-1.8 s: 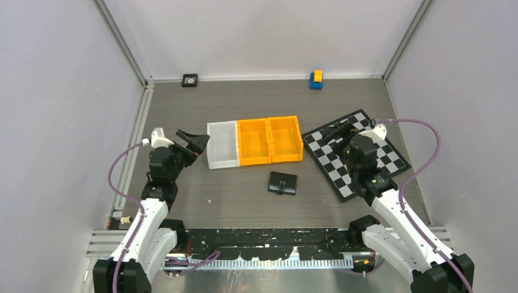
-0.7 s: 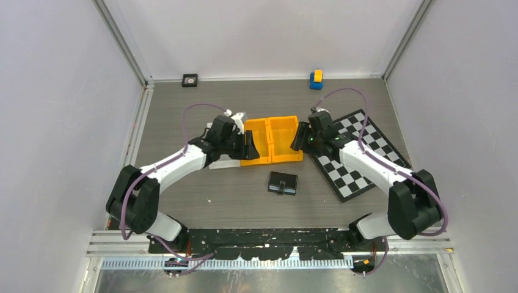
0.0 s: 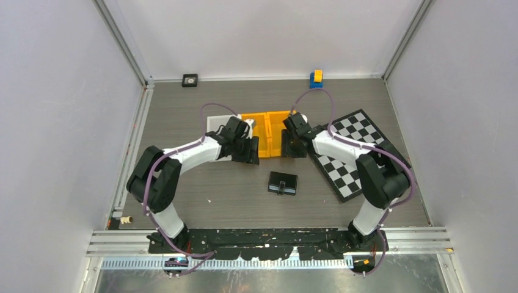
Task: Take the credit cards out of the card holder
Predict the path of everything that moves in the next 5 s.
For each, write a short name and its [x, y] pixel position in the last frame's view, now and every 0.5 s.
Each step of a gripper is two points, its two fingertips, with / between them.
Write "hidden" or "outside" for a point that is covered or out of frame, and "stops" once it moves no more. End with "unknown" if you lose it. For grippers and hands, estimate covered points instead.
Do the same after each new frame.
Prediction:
black card holder: [282, 183] [282, 183] [282, 183] [285, 182] [284, 178] [275, 168] [274, 166] [274, 163] [273, 156] [282, 153] [289, 156]
orange double bin: [269, 134] [266, 123] stops
robot's left gripper: [248, 161]/[258, 162] [250, 152]/[262, 154] [262, 169]/[273, 173] [267, 181]/[275, 183] [271, 174]/[272, 174] [266, 165]/[266, 165] [266, 163]/[266, 163] [266, 163]/[266, 163] [262, 163]/[267, 162] [250, 157]/[259, 158] [249, 159]/[259, 161]
robot's right gripper: [283, 156]/[293, 156] [278, 142]/[293, 143] [289, 146]/[308, 148] [288, 146]/[306, 148] [286, 148]/[304, 149] [269, 172]/[288, 164] [273, 167]/[288, 160] [274, 170]/[292, 161] [283, 161]/[283, 161] [287, 156]/[287, 156] [283, 152]/[283, 152]

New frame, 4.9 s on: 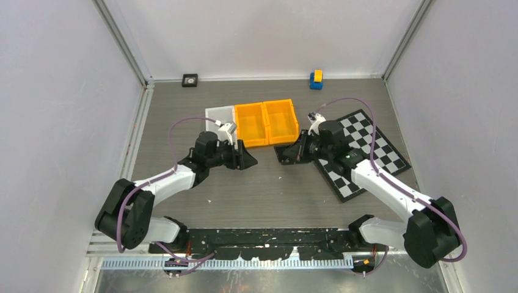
black card holder: [288, 154] [291, 160] [294, 165] [295, 169] [296, 170] [287, 167] [268, 159] [266, 163] [266, 163] [268, 163] [272, 159]
robot's left gripper: [248, 159]/[257, 161] [254, 161]/[262, 161] [253, 159]/[260, 159] [261, 164]/[270, 166] [264, 167]/[273, 169] [250, 158]/[263, 158] [232, 153]/[247, 149] [233, 158]/[247, 153] [232, 153]/[247, 149] [240, 160]/[253, 155] [244, 154]/[256, 151]
robot's right gripper: [285, 153]/[285, 153] [277, 152]/[277, 152] [293, 173]/[293, 173] [302, 174]/[318, 184] [301, 173]/[311, 190] [293, 168]/[293, 168] [271, 158]/[271, 158] [271, 160]/[285, 165] [265, 162]/[278, 166] [277, 165]/[277, 165] [278, 158]/[278, 158]

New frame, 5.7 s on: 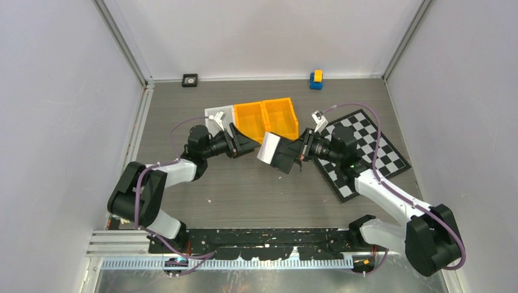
black card holder: [278, 152] [276, 151] [276, 150] [273, 159] [273, 166] [274, 167] [274, 167] [274, 167] [277, 168] [277, 167] [272, 165]
robot's left gripper: [254, 149]/[259, 143] [261, 148]/[261, 140] [263, 147]/[263, 142] [267, 154]/[268, 150] [270, 162]/[272, 158] [248, 150]/[259, 147] [216, 155]/[235, 148] [211, 158]/[229, 149] [212, 157]/[230, 149] [223, 160]/[238, 154] [247, 167]/[260, 163]
robot's right gripper: [280, 149]/[280, 149] [279, 148]/[279, 148] [279, 147]/[279, 147] [276, 157]/[277, 157] [282, 153]/[295, 160] [282, 154]/[298, 157] [275, 154]/[295, 161] [259, 153]/[280, 160] [261, 160]/[279, 163] [267, 161]/[280, 163] [263, 159]/[273, 162]

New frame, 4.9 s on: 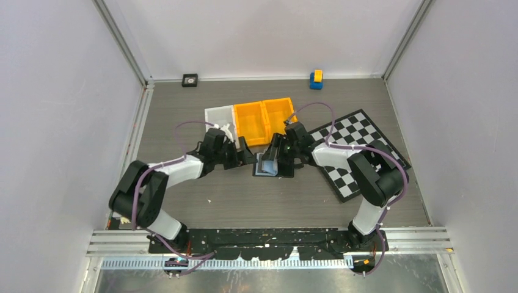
black card holder: [274, 165] [270, 165] [269, 165] [268, 166] [269, 167] [270, 168] [269, 168] [267, 167] stops
robot's left gripper: [242, 164]/[256, 160] [250, 166]/[261, 163] [253, 164]/[262, 162] [259, 166]/[262, 165] [261, 166]/[262, 166] [259, 167]/[261, 166] [259, 167]/[261, 166] [256, 163]/[256, 163] stops
robot's right gripper: [264, 159]/[275, 162] [261, 158]/[270, 162] [260, 158]/[270, 162] [260, 159]/[269, 163] [259, 157]/[272, 163] [265, 161]/[273, 164] [269, 164]/[272, 165] [276, 160]/[285, 163] [279, 156]/[294, 160] [275, 154]/[281, 155] [270, 156]/[271, 156]

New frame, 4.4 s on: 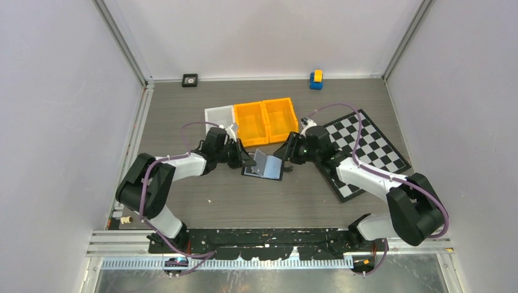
robot's right gripper: [275, 154]/[282, 156] [270, 153]/[271, 154] [271, 164]/[271, 165] [270, 164]/[272, 165] [270, 164]/[272, 164] [269, 164]/[271, 164] [268, 163]/[271, 164] [267, 163]/[271, 164] [269, 163]/[272, 164] [277, 159]/[280, 160] [273, 159]/[278, 162]

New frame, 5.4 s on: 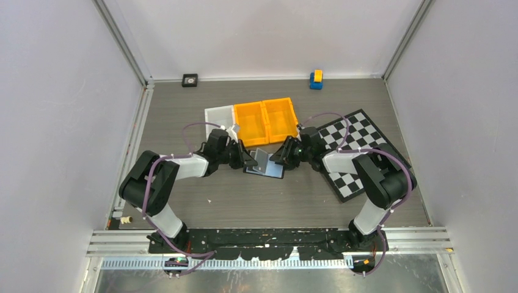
robot's left gripper: [256, 163]/[257, 163] [256, 163]/[257, 163] [256, 164]/[257, 164] [256, 165]/[257, 164] [256, 165]/[257, 164] [256, 165]/[257, 164] [256, 164]/[259, 163] [261, 162]/[264, 161] [264, 165]/[266, 164] [271, 167]/[273, 166] [270, 167]/[272, 166]

